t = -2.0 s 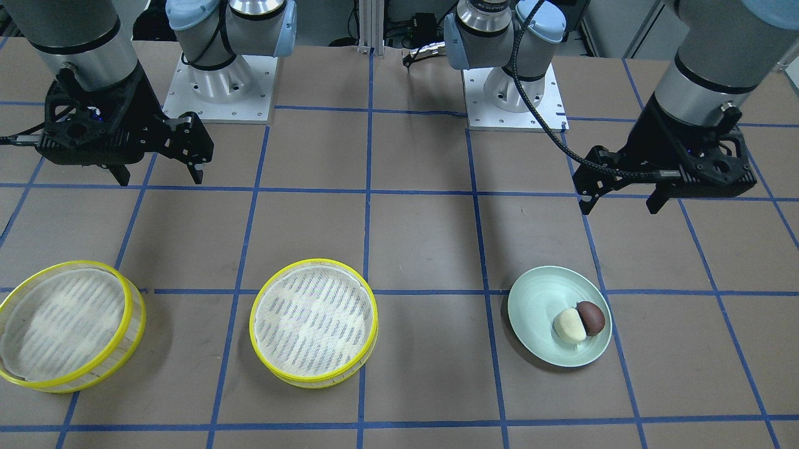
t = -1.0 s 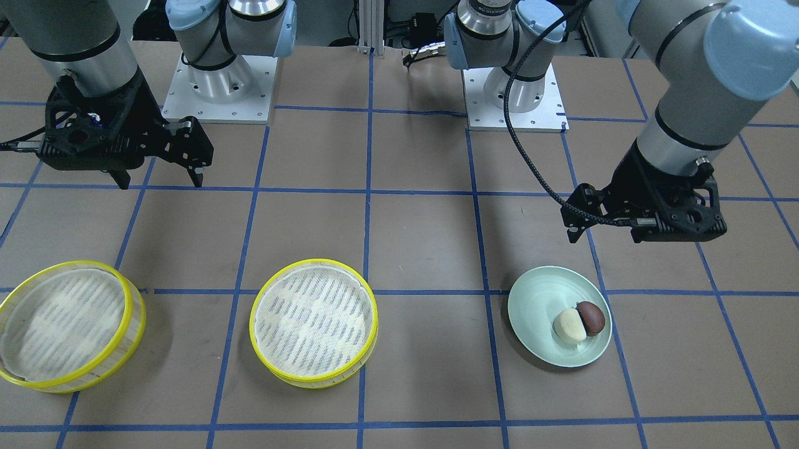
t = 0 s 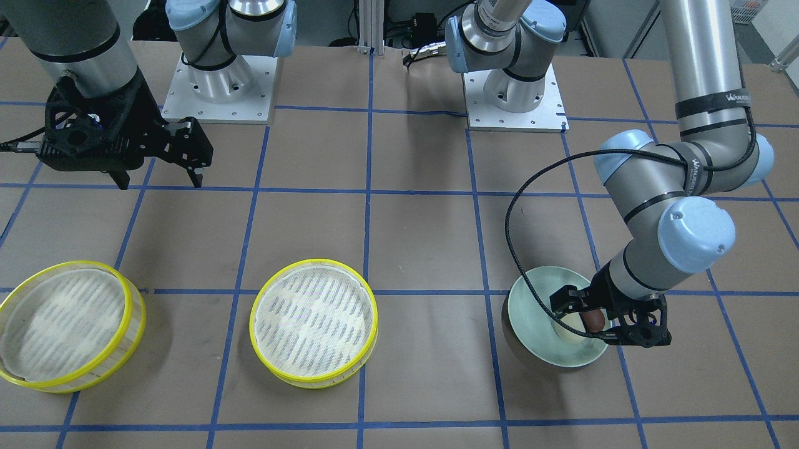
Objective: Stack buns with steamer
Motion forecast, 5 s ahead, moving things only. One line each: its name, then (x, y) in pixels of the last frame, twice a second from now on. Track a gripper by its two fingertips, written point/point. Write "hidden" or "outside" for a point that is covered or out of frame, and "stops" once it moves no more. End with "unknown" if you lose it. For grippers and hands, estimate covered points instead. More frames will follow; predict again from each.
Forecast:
white bun: (569, 327) (571, 329) (574, 334) (577, 339) (536, 341) (487, 340) (423, 334) (359, 329) (342, 326) stops
robot's left gripper: (604, 315)/(557, 314) (587, 324)/(544, 323) (577, 329)/(546, 328) (573, 336)/(567, 335) (567, 341)/(561, 341) (473, 336)/(469, 337) (368, 336)/(364, 336) (338, 328)/(334, 328) (358, 320)/(334, 320) (383, 317)/(337, 319) (384, 312)/(337, 316)
robot's right gripper: (197, 183)/(130, 184) (187, 190)/(121, 190) (178, 193)/(112, 192) (164, 196)/(98, 193) (162, 202)/(96, 200) (156, 206)/(90, 204) (150, 206)/(84, 204) (150, 206)/(85, 204) (145, 208)/(78, 205) (89, 239)/(23, 235) (55, 267)/outside

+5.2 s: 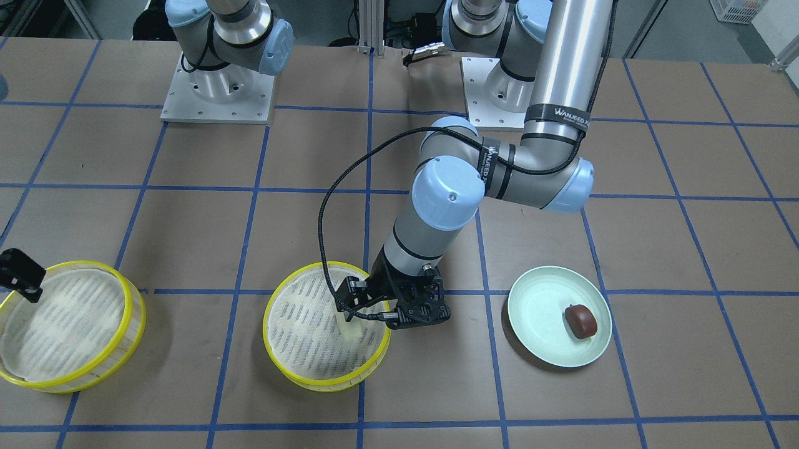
brown bun: (581, 321) (581, 321) (581, 321) (581, 321) (580, 321) (579, 321) (591, 326) (610, 334) (603, 336) (585, 335) (567, 334)
yellow steamer tray with cloth liner: (69, 326) (69, 326) (69, 326) (69, 326) (84, 313) (123, 305) (214, 308) (296, 309) (322, 310) stops
robot's left gripper: (399, 312)/(351, 317) (504, 308)/(452, 316) (591, 308)/(542, 311) (612, 300)/(569, 305) (603, 308)/(567, 319) (593, 317)/(567, 328) (588, 330)/(582, 332) (614, 339)/(608, 340) (621, 336)/(617, 337) (616, 332)/(611, 332) (574, 334)/(570, 335)
robot's right gripper: (36, 296)/outside (16, 326)/outside (21, 323)/outside (13, 322)/outside (4, 316)/outside (54, 298)/(49, 298) (174, 293)/(170, 292) (250, 286)/(246, 284) (266, 279)/(262, 278) (267, 279)/(263, 278) (266, 287)/(262, 285)

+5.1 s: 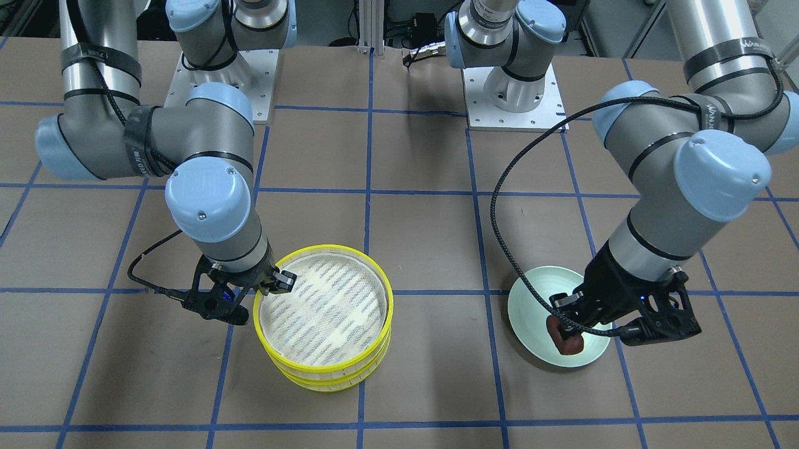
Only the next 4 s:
brown bun: (566, 334) (511, 332) (455, 326) (397, 315) (343, 307) (339, 320) (335, 332) stops
robot's left gripper: (569, 335)/(564, 335) (515, 335)/(510, 336) (462, 334)/(457, 335) (383, 312)/(378, 312) (358, 303)/(341, 306) (375, 298)/(327, 306) (391, 302)/(342, 311) (485, 302)/(432, 307) (574, 259)/(516, 262)
robot's right gripper: (266, 287)/(262, 286) (264, 292)/(259, 291) (268, 306)/(242, 297) (231, 253)/(179, 243) (220, 176)/(153, 177) (208, 179)/(139, 181) (213, 181)/(145, 185) (207, 182)/(140, 186) (199, 181)/(131, 183)

